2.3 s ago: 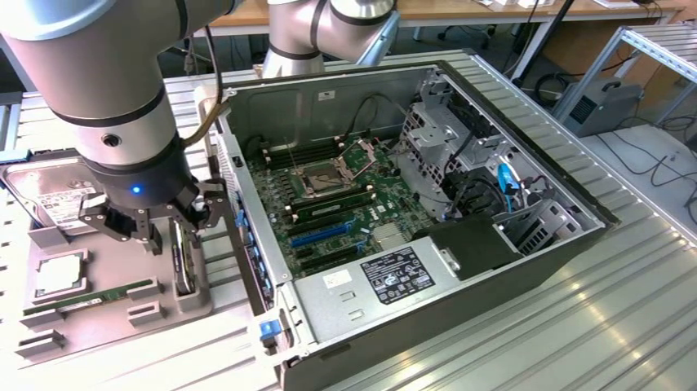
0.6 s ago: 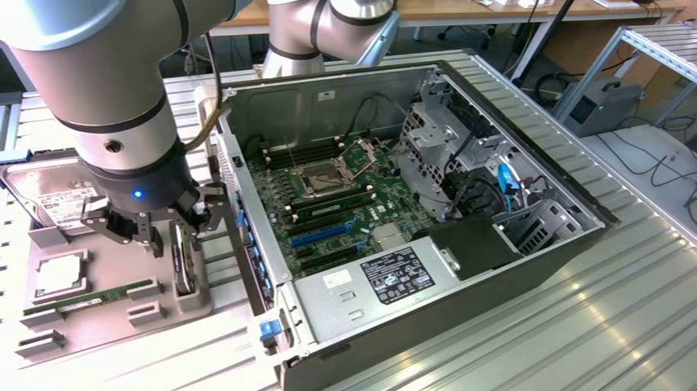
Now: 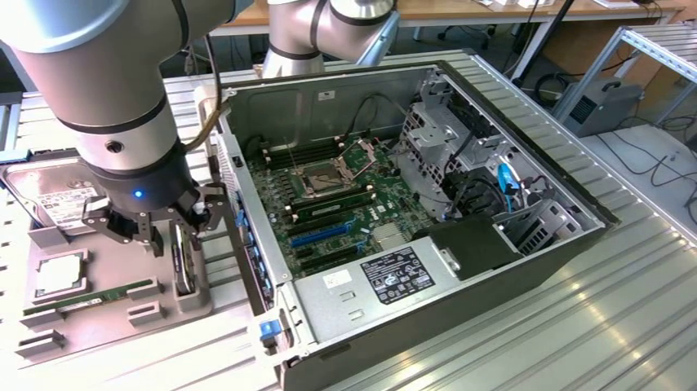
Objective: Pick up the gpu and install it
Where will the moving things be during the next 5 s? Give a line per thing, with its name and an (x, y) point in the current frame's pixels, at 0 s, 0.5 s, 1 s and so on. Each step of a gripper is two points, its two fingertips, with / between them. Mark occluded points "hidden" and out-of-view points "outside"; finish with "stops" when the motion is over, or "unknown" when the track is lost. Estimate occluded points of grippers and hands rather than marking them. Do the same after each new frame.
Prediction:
gripper: (196, 245)/(163, 251) (195, 241)/(162, 246) (195, 237)/(162, 242) (194, 234)/(162, 239) stops

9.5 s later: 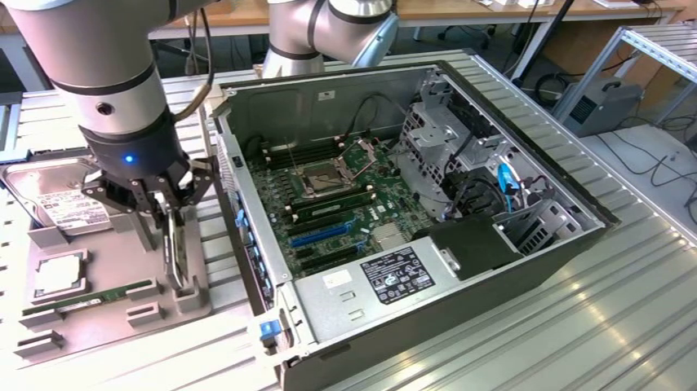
graphics card: (175, 240) (174, 237) (173, 235) (172, 233) (170, 231) (169, 228) (168, 225) (167, 222) (164, 216) (160, 205) (153, 189)
gripper: (180, 221)/(165, 223) (179, 219)/(164, 221) (178, 216)/(163, 218) (177, 214)/(162, 216) (176, 211)/(161, 213) (175, 208)/(160, 211) (175, 206)/(159, 208) (173, 202)/(157, 204) (172, 198)/(155, 200) (167, 182)/(149, 184) (155, 147)/(135, 149)

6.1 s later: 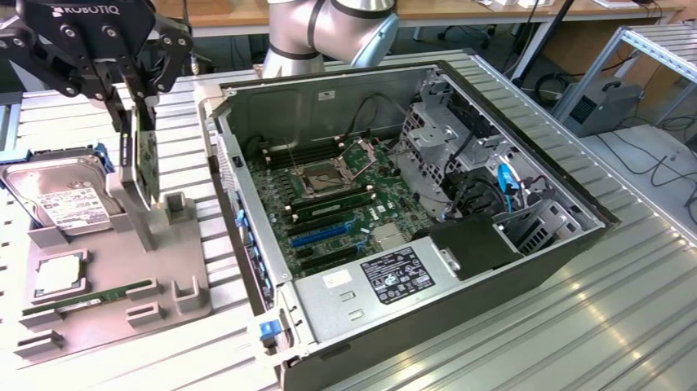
graphics card: (139, 155) (144, 155) (149, 154) (154, 153) (159, 152) (163, 151) (168, 150) (173, 150) (178, 149) (183, 147) (187, 146)
gripper: (148, 124)/(127, 125) (153, 123)/(132, 125) (158, 122)/(137, 124) (162, 122)/(142, 123) (167, 121)/(147, 122) (171, 120)/(151, 122) (175, 120)/(154, 121) (180, 119)/(160, 121) (184, 118)/(165, 120) (189, 118)/(169, 119) (194, 117)/(174, 118)

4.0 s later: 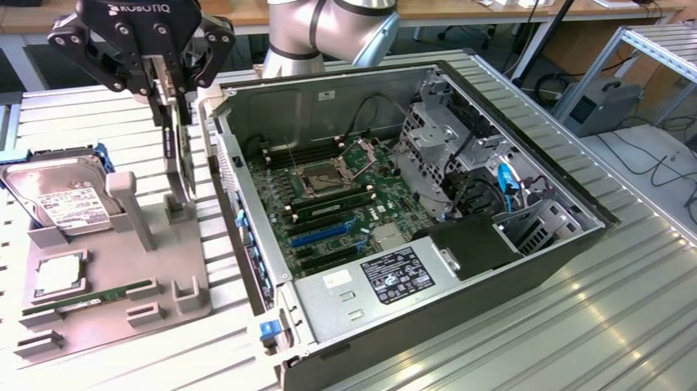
graphics card: (178, 149) (183, 147) (187, 146) (191, 146) (195, 145) (200, 144) (204, 143) (207, 142) (211, 141) (215, 140) (219, 138)
gripper: (184, 118)/(165, 120) (189, 118)/(169, 119) (194, 117)/(174, 118) (197, 116)/(178, 118) (201, 116)/(182, 117) (204, 115)/(185, 117) (208, 115)/(189, 116) (212, 114)/(193, 116) (216, 114)/(197, 115) (220, 113)/(201, 114) (224, 112)/(206, 114)

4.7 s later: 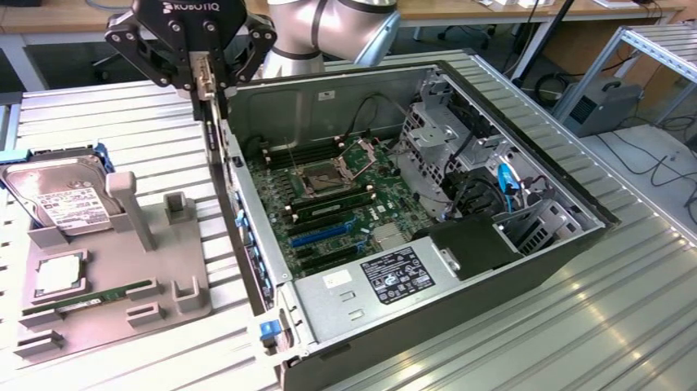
graphics card: (217, 139) (221, 138) (224, 137) (229, 136) (233, 135) (238, 135) (242, 134) (248, 132) (255, 131) (259, 130) (264, 130)
gripper: (222, 113)/(203, 114) (225, 112)/(207, 114) (229, 112)/(211, 113) (233, 111)/(214, 112) (236, 111)/(218, 112) (241, 110)/(223, 111) (246, 109)/(228, 111) (252, 108)/(234, 110) (257, 108)/(239, 109) (262, 107)/(245, 108) (266, 106)/(249, 108)

